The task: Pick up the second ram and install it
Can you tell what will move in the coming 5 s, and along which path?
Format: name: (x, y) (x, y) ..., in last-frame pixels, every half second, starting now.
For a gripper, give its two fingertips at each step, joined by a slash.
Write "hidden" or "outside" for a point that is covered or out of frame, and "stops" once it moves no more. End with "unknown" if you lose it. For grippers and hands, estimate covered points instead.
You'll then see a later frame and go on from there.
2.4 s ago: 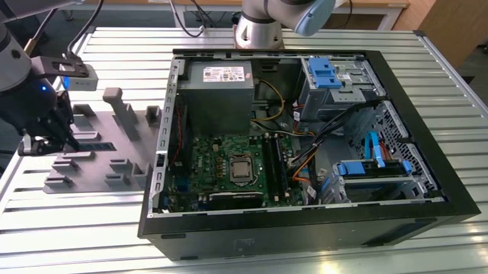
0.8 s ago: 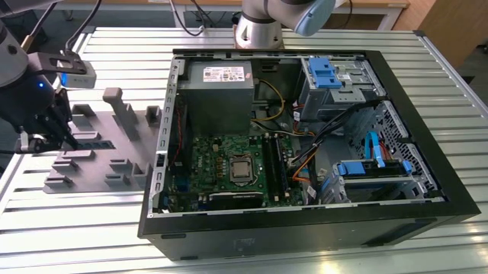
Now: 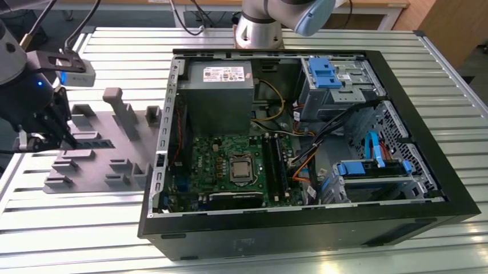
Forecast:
green RAM stick: (75, 145) (74, 144) (73, 143) (73, 142) (72, 141) (72, 140) (71, 139) (70, 138) stops
gripper: (70, 147)/(70, 149) (70, 146)/(69, 148) (69, 145)/(68, 147) (68, 144)/(67, 146) (67, 143)/(66, 145) (66, 142)/(66, 144) (65, 142)/(65, 144) (65, 141)/(64, 143) stops

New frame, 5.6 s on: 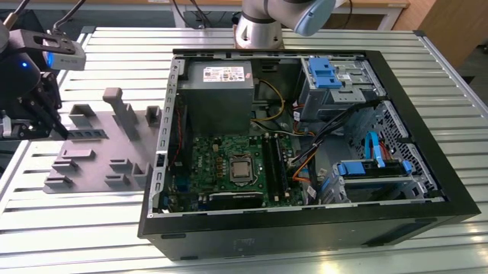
green RAM stick: (67, 135) (66, 134) (65, 134) (65, 132) (64, 131) (63, 130) (62, 129) (61, 128) (60, 127) stops
gripper: (61, 137)/(60, 139) (60, 136)/(60, 138) (59, 135)/(59, 137) (59, 134)/(58, 136) (58, 133)/(57, 135) (57, 132)/(56, 134) (56, 131)/(55, 134) (55, 130)/(54, 132) (54, 129)/(53, 131) stops

